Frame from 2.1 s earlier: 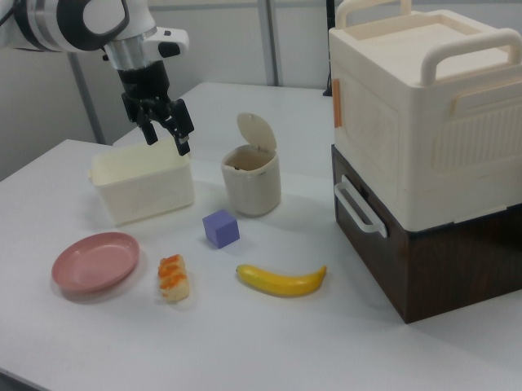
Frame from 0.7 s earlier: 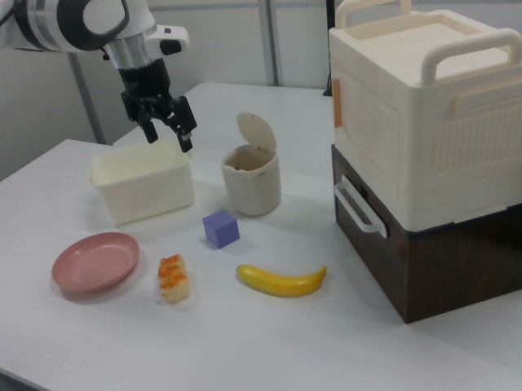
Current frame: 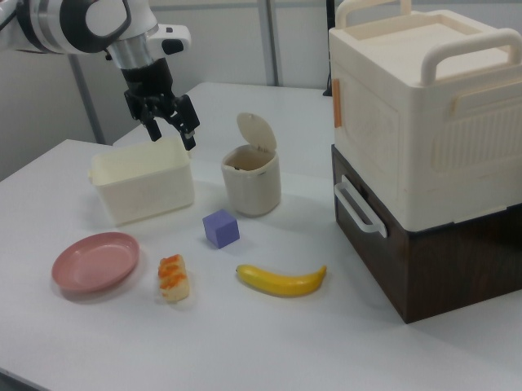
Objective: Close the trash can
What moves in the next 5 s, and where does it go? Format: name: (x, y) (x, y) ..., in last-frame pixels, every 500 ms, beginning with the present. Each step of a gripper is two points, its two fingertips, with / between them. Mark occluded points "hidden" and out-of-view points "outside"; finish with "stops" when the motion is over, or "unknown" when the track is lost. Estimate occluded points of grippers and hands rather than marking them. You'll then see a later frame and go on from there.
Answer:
gripper: (191, 147)/(159, 139) (190, 147)/(159, 139) (189, 150)/(158, 142) (193, 141)/(176, 137) (232, 129)/(232, 128) (262, 112)/(262, 111) (251, 87)/(251, 87) (253, 86)/(253, 85) (258, 105)/(258, 105) (254, 137)/(253, 137) (245, 156)/(245, 156)

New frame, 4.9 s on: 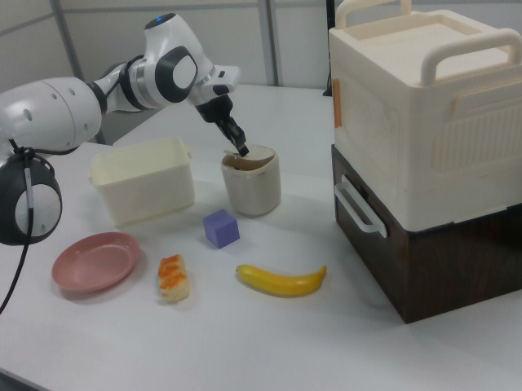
gripper: (246, 153)/(246, 153) (243, 171)/(243, 171) (243, 172)/(243, 172) (248, 162)/(248, 162) (249, 150)/(249, 150) (251, 140)/(251, 139) (254, 155)/(254, 154) (251, 149)/(250, 147) (227, 107)/(223, 104) (199, 144)/(182, 138) (187, 148)/(154, 135)

